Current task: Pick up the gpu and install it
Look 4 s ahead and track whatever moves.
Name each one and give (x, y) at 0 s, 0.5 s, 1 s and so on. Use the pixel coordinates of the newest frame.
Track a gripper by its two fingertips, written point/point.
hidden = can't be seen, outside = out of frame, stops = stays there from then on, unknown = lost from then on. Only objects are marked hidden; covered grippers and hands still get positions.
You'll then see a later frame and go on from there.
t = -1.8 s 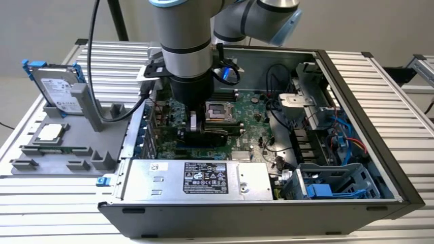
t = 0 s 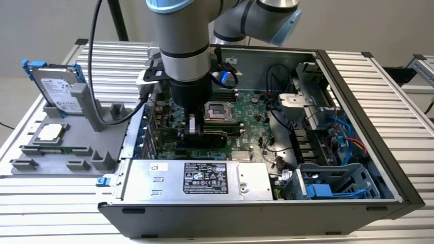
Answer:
gripper: (199, 140)/(199, 140) (199, 140)/(199, 140) (199, 122)/(198, 152) (200, 118)/(198, 148) (200, 111)/(199, 142) (200, 107)/(199, 137) (200, 125)/(200, 125) stops

